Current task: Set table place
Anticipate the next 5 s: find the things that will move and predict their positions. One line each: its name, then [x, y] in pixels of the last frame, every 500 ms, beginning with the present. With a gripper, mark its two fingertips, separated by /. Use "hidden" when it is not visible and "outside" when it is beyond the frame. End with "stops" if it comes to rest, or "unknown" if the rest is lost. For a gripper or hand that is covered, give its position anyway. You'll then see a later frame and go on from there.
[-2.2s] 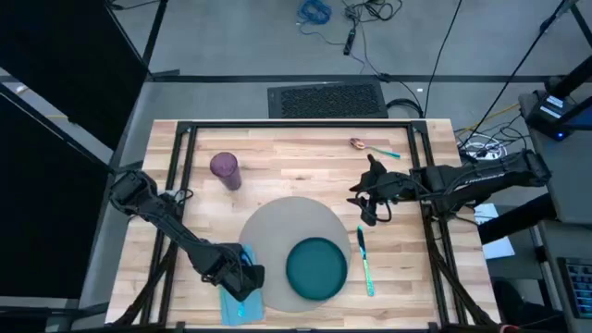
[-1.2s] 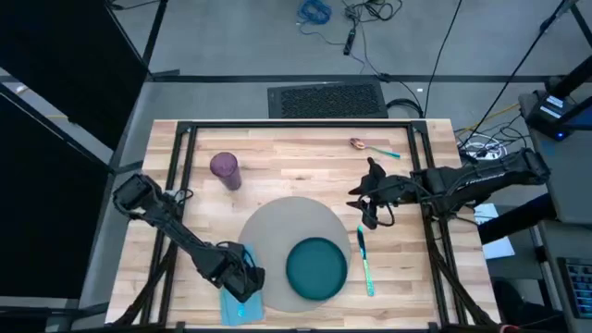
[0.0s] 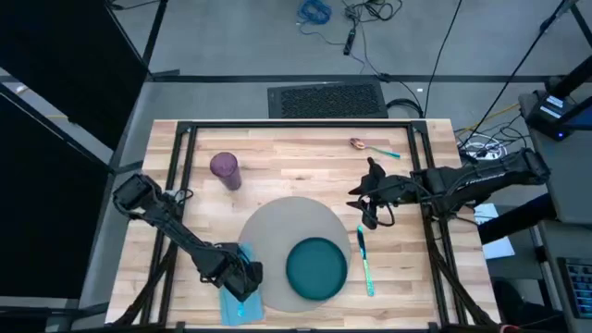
left gripper: [237, 288]/[241, 286] [237, 287]/[242, 285] [237, 288]/[242, 286] [235, 289]/[243, 286] [234, 290]/[245, 285] [234, 288]/[246, 283] [235, 283]/[247, 278] [234, 277]/[246, 271] [240, 271]/[251, 264] stops
right gripper: [348, 192]/[346, 203] [348, 192]/[346, 203] [348, 193]/[346, 203] [348, 193]/[346, 203] [348, 194]/[346, 204] [349, 194]/[346, 205] [346, 198]/[343, 209] [337, 208]/[336, 218] [322, 223]/[324, 228] [325, 225]/[328, 230] [328, 227]/[332, 231]

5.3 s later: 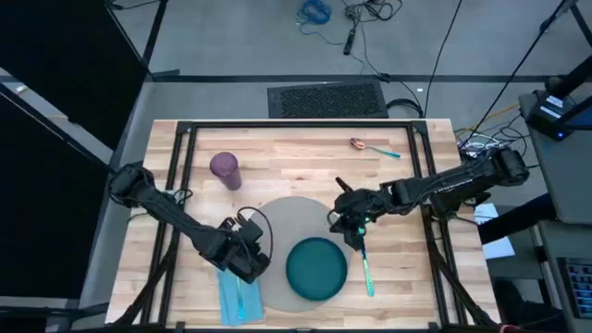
round gray placemat: [295, 253] [295, 253] [295, 253] [295, 253] [294, 254] [298, 261] [306, 263] stops
teal plate: [316, 268] [316, 268] [316, 268] [316, 268] [315, 270] [316, 281] [323, 284] [325, 285] [325, 285] [328, 289] [325, 293]
left gripper: [243, 274]/[254, 265] [258, 265]/[267, 256] [256, 263]/[264, 255] [257, 261]/[261, 257] [257, 262]/[261, 258] [256, 264]/[260, 261] stops
right gripper: [329, 228]/[334, 232] [334, 232]/[341, 238] [333, 234]/[341, 240] [331, 232]/[339, 238] [330, 235]/[338, 240] [335, 247]/[342, 253] [339, 251]/[347, 256] [341, 257]/[348, 262] [342, 263]/[349, 268] [344, 268]/[349, 272] [339, 268]/[343, 271]

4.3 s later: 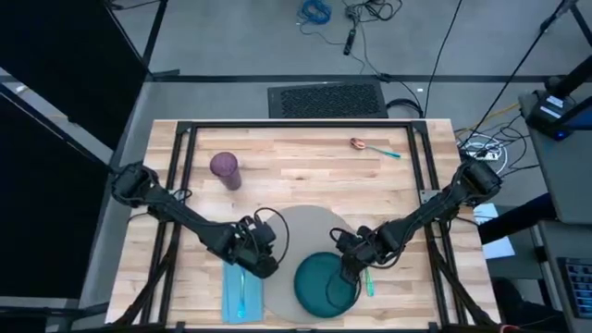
teal plate: [325, 285] [334, 294] [312, 291] [307, 294] [304, 294] stops
right gripper: [343, 266]/[349, 271] [346, 270]/[350, 273] [329, 265]/[333, 268] [318, 267]/[322, 270] [316, 268]/[321, 271] [314, 268]/[319, 272] [326, 258]/[335, 264] [340, 260]/[350, 266] [355, 263]/[364, 268] [359, 267]/[370, 271] [364, 268]/[369, 268]

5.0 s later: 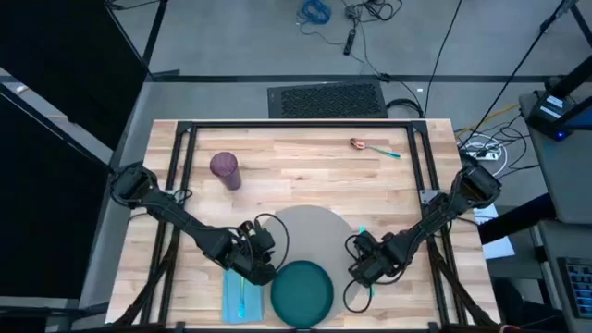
iridescent knife: [366, 261] [367, 260] [367, 260] [367, 260] [361, 260] [352, 261] stops
right gripper: [364, 268]/[369, 268] [367, 268]/[372, 266] [368, 268]/[373, 266] [370, 267]/[373, 265] [363, 266]/[367, 263] [356, 266]/[360, 264] [362, 274]/[368, 272] [363, 281]/[370, 279] [365, 287]/[372, 286] [362, 290]/[369, 289] [358, 286]/[364, 285]

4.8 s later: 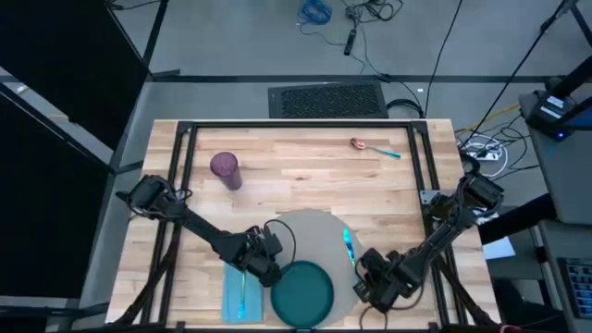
right gripper: [358, 287]/[364, 286] [358, 285]/[364, 284] [358, 283]/[363, 281] [358, 281]/[363, 279] [357, 280]/[362, 278] [355, 273]/[360, 271] [357, 269]/[362, 268] [360, 278]/[367, 277] [360, 282]/[367, 281] [360, 287]/[366, 286] [359, 288]/[365, 288]

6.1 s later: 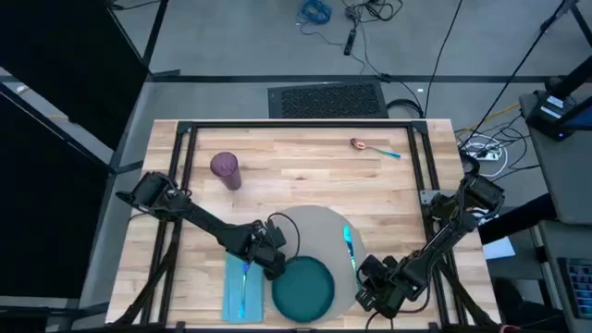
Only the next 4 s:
left gripper: [265, 263]/[268, 260] [265, 263]/[269, 260] [265, 263]/[269, 259] [265, 264]/[270, 259] [265, 257]/[272, 248] [267, 242]/[274, 230] [275, 235]/[279, 222] stops
right gripper: [356, 290]/[363, 290] [358, 287]/[365, 289] [359, 284]/[368, 287] [361, 281]/[370, 285] [366, 255]/[375, 260] [359, 239]/[369, 245] [356, 242]/[365, 247] [362, 253]/[371, 259] [360, 257]/[370, 263]

